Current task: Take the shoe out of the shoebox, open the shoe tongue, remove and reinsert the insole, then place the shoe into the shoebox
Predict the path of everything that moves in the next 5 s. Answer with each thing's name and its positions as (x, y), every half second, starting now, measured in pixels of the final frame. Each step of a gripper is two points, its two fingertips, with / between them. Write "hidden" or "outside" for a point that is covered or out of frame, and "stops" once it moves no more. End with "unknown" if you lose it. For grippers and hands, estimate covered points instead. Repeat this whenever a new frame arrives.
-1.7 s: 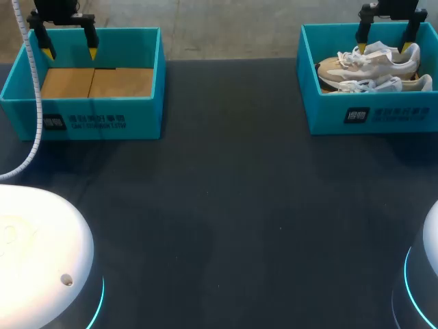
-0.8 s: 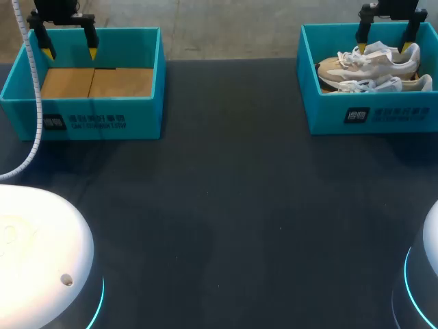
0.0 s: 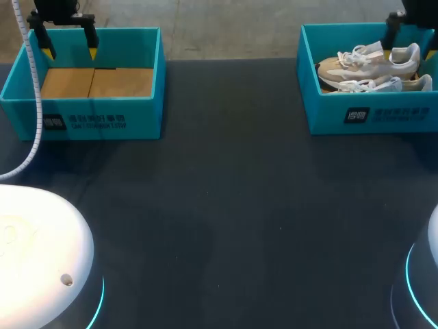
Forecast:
white and beige sneaker: (378, 95) (378, 95) (378, 95) (378, 95) (378, 95) (378, 95) (378, 95) (378, 95) (376, 95) (377, 88) (382, 77)
robot's right gripper: (387, 59)/(422, 59) (391, 63)/(426, 63) (399, 71)/(433, 70) (409, 76)/outside (413, 84)/outside (411, 91)/(436, 89) (409, 99)/(434, 97) (407, 103)/(434, 101) (414, 105)/(428, 104) (420, 96)/(427, 95) (435, 76)/outside

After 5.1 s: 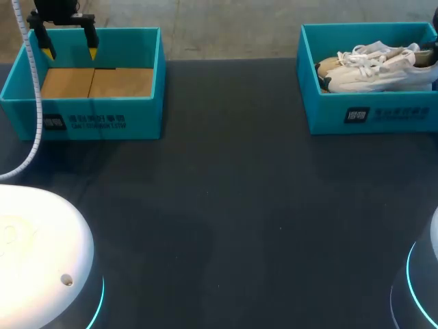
white and beige sneaker: (383, 75) (390, 66) (396, 49) (389, 39) (370, 53) (352, 64) (324, 93) (300, 120) (283, 139) (267, 157) (241, 187)
robot's right gripper: (436, 74)/outside outside outside outside (428, 64)/(436, 64) (425, 67)/(432, 67) (390, 100)/(398, 101) (361, 144)/(368, 145) (360, 142)/(367, 144) (335, 167)/(342, 168) (311, 188)/(318, 189)

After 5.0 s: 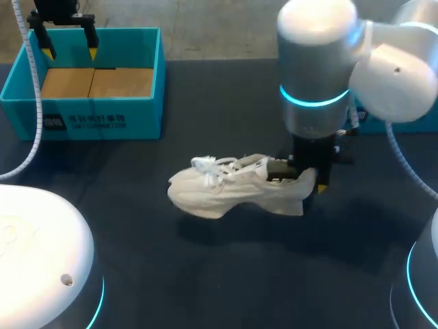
white and beige sneaker: (241, 187) (229, 203) (220, 215) (217, 220) (218, 224) stops
robot's right gripper: (311, 188)/(318, 189) (296, 203)/(303, 203) (285, 217)/(292, 218) (281, 225)/(287, 226) (282, 227)/(288, 228) (282, 227)/(289, 228) (265, 218)/(299, 223) (270, 193)/(309, 191) (282, 193)/(314, 178) (296, 200)/(319, 179) (316, 210)/(321, 184)

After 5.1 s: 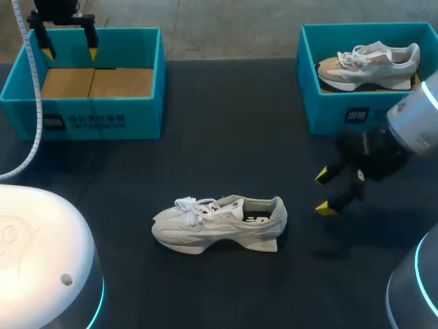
robot's right gripper: (319, 211)/(320, 184) (334, 221)/(322, 190) (329, 233)/(321, 202) (326, 234)/(320, 202) (314, 241)/(310, 209) (298, 240)/(295, 209) (278, 240)/(276, 209) (267, 241)/(266, 210) (263, 241)/(261, 209) (258, 242)/(258, 210) (256, 241)/(256, 211)

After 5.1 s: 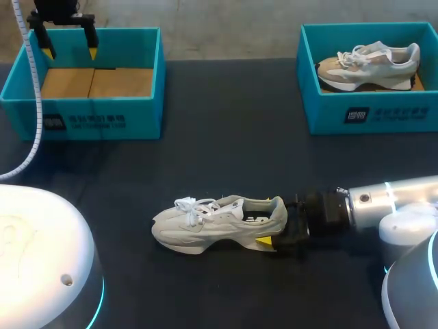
robot's left gripper: (56, 57)/(92, 57) (56, 57)/(92, 57) (77, 81)/(114, 79) (82, 97)/(119, 96) (99, 120)/(139, 120) (122, 156)/(164, 156) (128, 157)/(170, 157) (163, 177)/(205, 175) (191, 190)/(233, 191) (212, 201)/(252, 205) (213, 206)/(250, 214)

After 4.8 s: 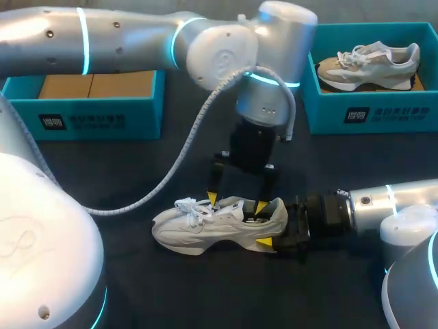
robot's left gripper: (214, 205)/(252, 211) (211, 209)/(248, 219) (209, 208)/(245, 216) (206, 208)/(238, 215) (213, 210)/(234, 215) (215, 209)/(229, 212) (216, 208)/(218, 208) (198, 207)/(200, 208) (164, 219)/(166, 219) (160, 227)/(163, 227) (137, 213)/(170, 212)

